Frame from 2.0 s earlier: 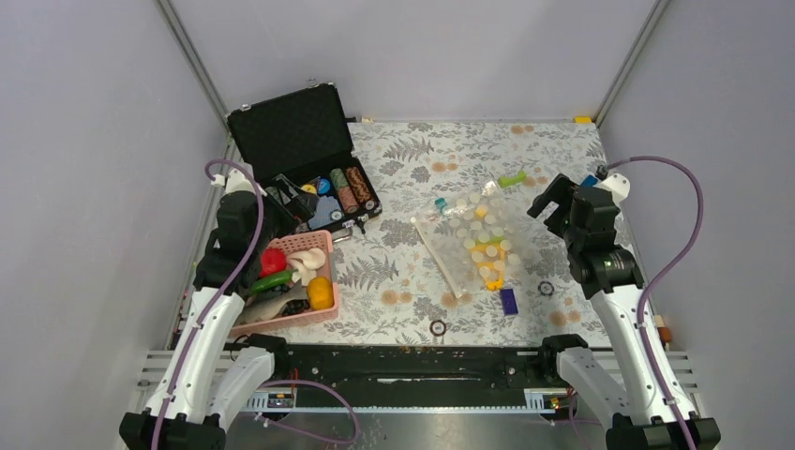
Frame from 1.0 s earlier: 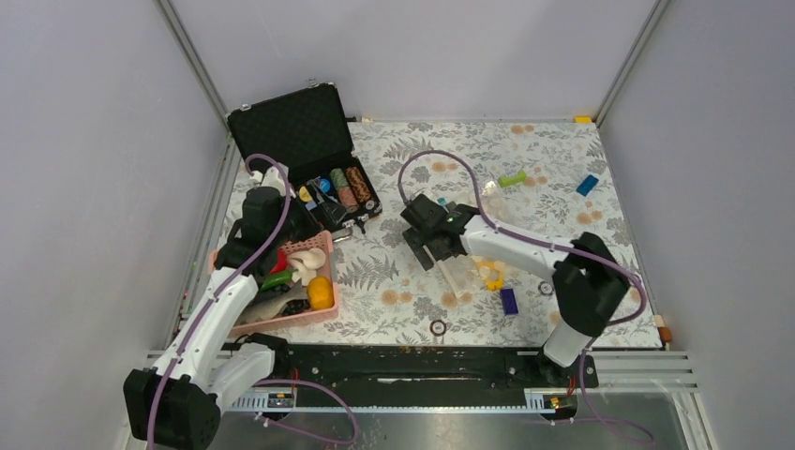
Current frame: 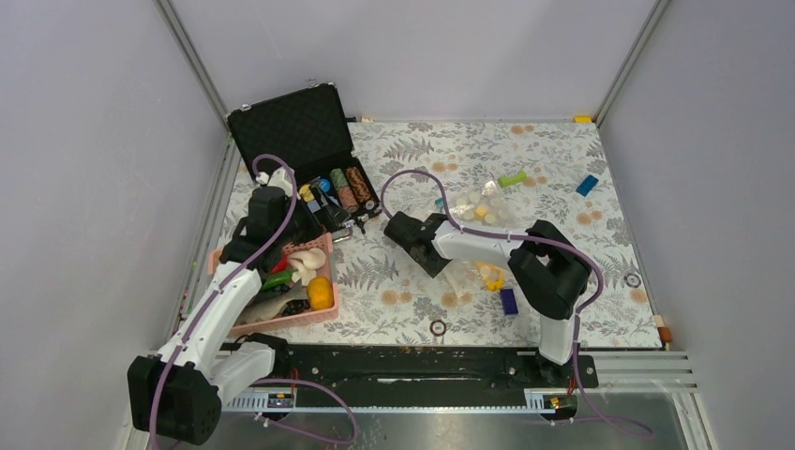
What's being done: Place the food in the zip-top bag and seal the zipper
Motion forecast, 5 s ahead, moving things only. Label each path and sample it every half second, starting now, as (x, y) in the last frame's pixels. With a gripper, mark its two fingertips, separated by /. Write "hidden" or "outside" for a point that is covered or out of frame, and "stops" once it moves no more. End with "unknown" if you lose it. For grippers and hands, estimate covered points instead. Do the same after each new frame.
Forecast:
clear zip-top bag: (468, 237) (460, 210) (437, 200) (414, 209) (414, 231) (422, 240) (435, 225) (442, 223) (444, 202) (480, 197) (490, 219)
left gripper: (347, 220)/(324, 193) (362, 219)/(340, 195) (404, 209)/(372, 176) (406, 209)/(381, 175) (413, 222)/(404, 201) (416, 230)/(415, 220) (402, 221)/(401, 211) (402, 235)/(388, 196) (362, 246)/(347, 215) (335, 261)/(320, 233) (328, 272)/(312, 246)
right gripper: (417, 259)/(434, 276) (431, 247)/(440, 258) (435, 231)/(442, 241) (425, 223)/(436, 240) (424, 227)/(440, 237) (431, 227)/(437, 231) (469, 220)/(473, 231) (473, 215)/(477, 225) (465, 199)/(468, 208) (486, 194)/(491, 202) (486, 200)/(492, 208)

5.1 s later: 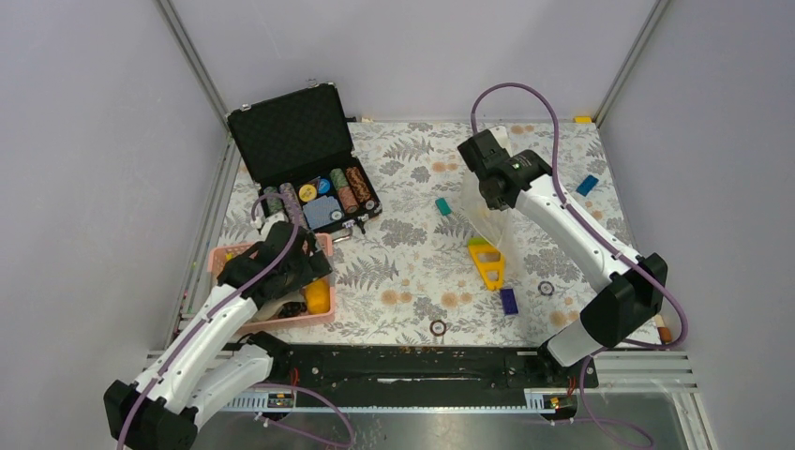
orange toy fruit: (317, 296) (318, 297) (322, 293) (326, 282) (318, 258) (306, 272) (321, 277) (325, 277) (326, 279) (328, 282) (324, 276)
dark grape bunch: (291, 308) (291, 308) (297, 304) (303, 297) (308, 284) (303, 294) (302, 302) stops
left gripper: (327, 273)/(311, 249) (311, 302)/(322, 278) (311, 299)/(333, 279) (314, 286)/(335, 269) (305, 264)/(326, 245) (296, 278)/(317, 262) (307, 274)/(331, 258) (312, 271)/(335, 256) (313, 277)/(337, 262) stops
right gripper: (486, 201)/(492, 209) (486, 201)/(492, 209) (484, 203)/(491, 210) (482, 206)/(488, 213) (477, 213)/(482, 219) (476, 215)/(481, 221) stops

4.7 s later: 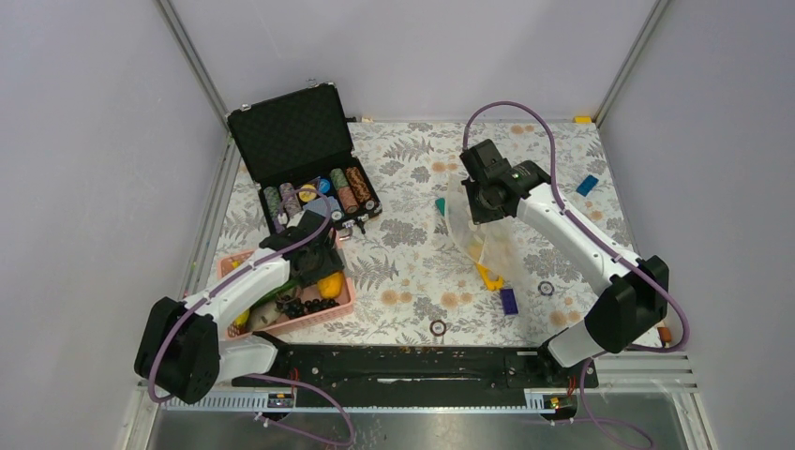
clear zip-top bag: (481, 230) (481, 230) (465, 224) (458, 232) (451, 237) (442, 238) (433, 240) (437, 235) stops
orange toy fruit: (329, 282) (321, 271) (363, 214) (410, 201) (436, 204) (442, 227) (446, 248) (436, 241) stops
left gripper: (317, 282)/(343, 269) (309, 274)/(334, 259) (356, 223)/(368, 206) (404, 209)/(416, 197) (428, 204)/(431, 191) (425, 208)/(408, 185) (417, 212)/(383, 182) (347, 243)/(329, 220) (302, 281)/(299, 255) (290, 293)/(295, 268) (291, 289)/(296, 271)
right gripper: (472, 218)/(477, 224) (472, 218)/(477, 224) (465, 215)/(470, 221) (453, 218)/(458, 223) (444, 219)/(449, 224) (437, 220)/(442, 224) (431, 222)/(436, 225) (443, 224)/(448, 227) (447, 224)/(452, 227) stops

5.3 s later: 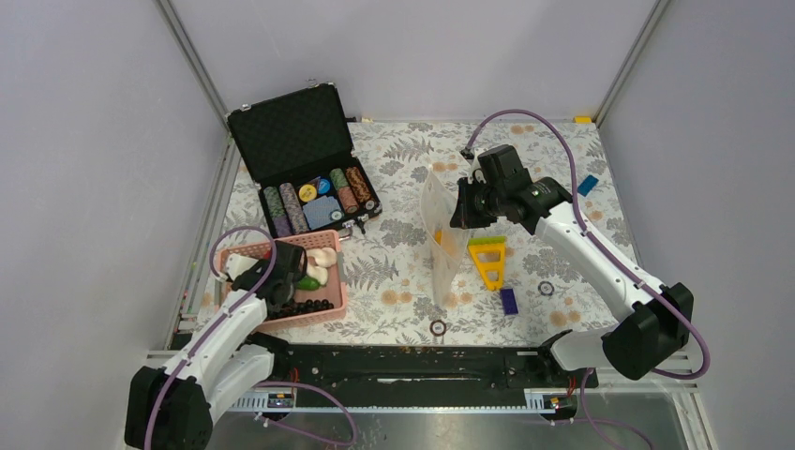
green chili pepper: (284, 283) (276, 269) (303, 195) (394, 157) (432, 176) (434, 192) (436, 207) (438, 222) (440, 238) (442, 251) (442, 251)
left gripper: (292, 287)/(296, 272) (281, 274)/(283, 260) (309, 210)/(312, 197) (395, 173)/(404, 161) (426, 195)/(435, 183) (401, 213)/(410, 199) (376, 230)/(386, 215) (351, 247)/(361, 232) (325, 264)/(336, 248) (303, 280)/(314, 262) (303, 279)/(315, 262)

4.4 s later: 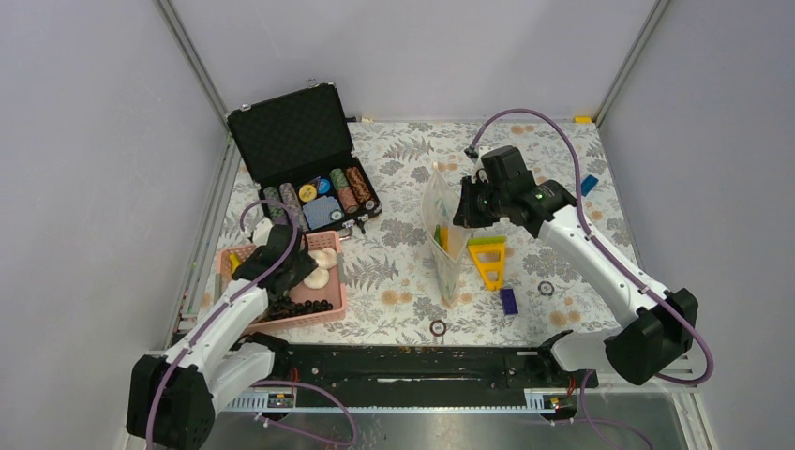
white oyster mushroom: (317, 267) (316, 268) (316, 268) (315, 268) (314, 268) (314, 269) (313, 269) (312, 269) (312, 270) (313, 259) (315, 245)
left gripper: (303, 280)/(314, 262) (303, 279)/(315, 262) (304, 279)/(315, 263) (304, 278)/(316, 263) (304, 278)/(317, 263) (305, 277)/(317, 263) (305, 277)/(318, 263) (305, 277)/(319, 263) (306, 276)/(319, 263) (306, 269)/(316, 258) (306, 259)/(311, 250)

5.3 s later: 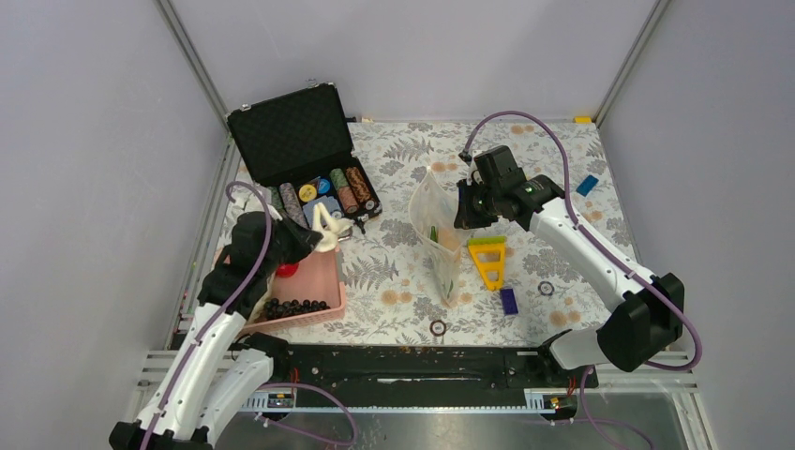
green chili pepper: (440, 252) (441, 253) (442, 256) (445, 260) (448, 264) (454, 267) stops
white oyster mushroom: (329, 227) (388, 211) (423, 209) (430, 216) (442, 216) (439, 246) stops
left gripper: (317, 242)/(322, 235) (373, 222)/(377, 216) (410, 217)/(413, 210) (420, 221)/(423, 215) (434, 221)/(438, 215) (444, 224)/(439, 178) (390, 225)/(380, 181) (327, 242)/(330, 213) (310, 252)/(328, 227) stops

